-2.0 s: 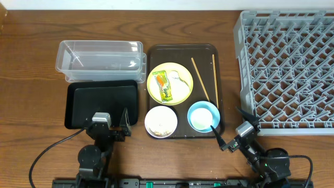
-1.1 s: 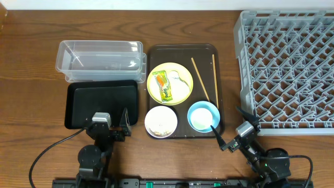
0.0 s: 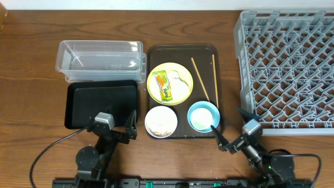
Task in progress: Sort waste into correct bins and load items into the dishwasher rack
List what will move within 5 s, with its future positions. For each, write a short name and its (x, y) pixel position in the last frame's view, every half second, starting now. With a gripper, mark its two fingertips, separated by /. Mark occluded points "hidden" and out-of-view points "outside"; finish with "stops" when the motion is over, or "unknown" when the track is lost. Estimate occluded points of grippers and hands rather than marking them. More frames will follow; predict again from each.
white cup: (201, 119) (201, 119) (201, 119) (202, 119) (201, 116) (194, 101) (180, 85) (179, 86) (185, 81) (219, 70) (259, 83)
robot's left gripper: (110, 106)/(134, 110) (118, 99)/(141, 101) (144, 97)/(164, 96) (181, 111)/(197, 115) (190, 115)/(191, 115) (182, 98)/(183, 98) (169, 87)/(169, 86) (169, 89)/(169, 89) stops
robot's right gripper: (212, 124)/(236, 107) (216, 98)/(242, 84) (215, 85)/(236, 80) (239, 79)/(261, 83) (239, 79)/(261, 84) (234, 78)/(257, 81) (193, 100)/(202, 79) (181, 100)/(185, 82) (183, 96)/(187, 81) (215, 83)/(224, 74) (265, 94)/(280, 100)

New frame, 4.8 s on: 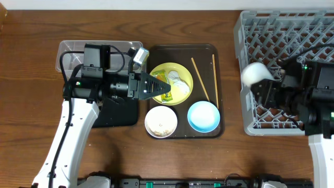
white cup: (257, 76) (261, 93) (262, 99) stops
green and orange snack wrapper: (163, 86) (163, 86) (163, 86) (163, 86) (163, 86) (162, 85) (159, 82) (148, 76) (134, 71) (120, 65) (117, 64)
robot's left gripper: (169, 90)/(170, 88) (169, 90)/(170, 88) (167, 90)/(170, 87) (158, 94)/(174, 93) (149, 83)/(166, 81) (158, 89)/(168, 89) (160, 89)/(160, 89) (117, 58)/(126, 54) (154, 69)/(170, 68) (176, 88)/(180, 88) (148, 56)/(149, 56)
robot's right gripper: (256, 88)/(272, 92) (262, 98)/(278, 104) (252, 93)/(277, 105) (231, 74)/(253, 76) (226, 75)/(249, 78) (226, 75)/(249, 78) (226, 75)/(249, 78) (226, 75)/(249, 78) (228, 76)/(251, 80) stops

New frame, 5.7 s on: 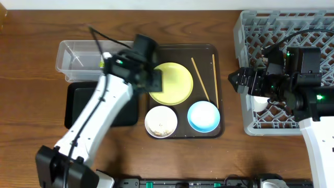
pinkish white bowl: (161, 122) (161, 122) (161, 119) (155, 110) (126, 96) (120, 95) (118, 89) (116, 88) (126, 91) (145, 107) (160, 116)
leftover rice: (161, 124) (161, 124) (161, 122) (155, 113) (123, 101) (110, 110) (110, 107) (111, 107) (111, 106) (111, 105) (111, 103)
robot's left gripper: (146, 86)/(161, 86) (171, 114)/(183, 115) (175, 120)/(176, 120) (167, 104)/(167, 104) (130, 90)/(130, 90) (116, 89)/(116, 89) (114, 85)/(114, 85) (112, 84)/(112, 83) (120, 84)/(120, 84) (154, 103)/(154, 103) (172, 114)/(174, 114)

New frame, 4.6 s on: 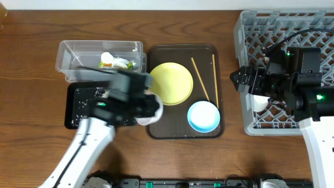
pinkish white bowl: (148, 109) (161, 116) (162, 119) stops
robot's left gripper: (158, 107)/(159, 107) (171, 115)/(175, 115) (151, 100)/(172, 100) (134, 92)/(160, 94) (126, 94)/(154, 95) (96, 86)/(124, 87) (94, 107)/(120, 107) stops
robot's right gripper: (231, 75)/(256, 80) (231, 75)/(256, 80) (231, 76)/(256, 80) (231, 76)/(256, 80) (231, 76)/(256, 80) (231, 76)/(256, 80) (231, 76)/(256, 80) (231, 76)/(256, 81) (231, 76)/(256, 80) (216, 101)/(231, 103) (213, 112)/(222, 113)

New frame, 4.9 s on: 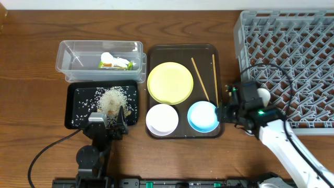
light blue bowl: (204, 116) (229, 93) (255, 70) (286, 54) (304, 66) (299, 69) (282, 72) (277, 83) stops
robot's right gripper: (215, 111)/(225, 112) (217, 118)/(217, 118) (250, 82)/(250, 82) (312, 63)/(312, 63) (326, 75)/(326, 75) (307, 71)/(307, 71) (272, 70)/(284, 68) (198, 77)/(210, 74) (172, 117)/(180, 115) (177, 120)/(179, 120) (202, 103)/(202, 103)

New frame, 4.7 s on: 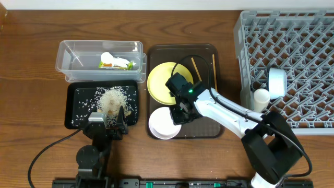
pinkish white bowl: (165, 123) hidden hidden (317, 72) (303, 77) (297, 80) (295, 81) stops
robot's right gripper: (179, 120)/(179, 120) (245, 71)/(245, 71) outside (328, 79)/(328, 79) (296, 73)/(310, 73) (235, 70)/(251, 71) (184, 88)/(196, 89) (192, 94)/(192, 94) (267, 53)/(267, 53) outside outside

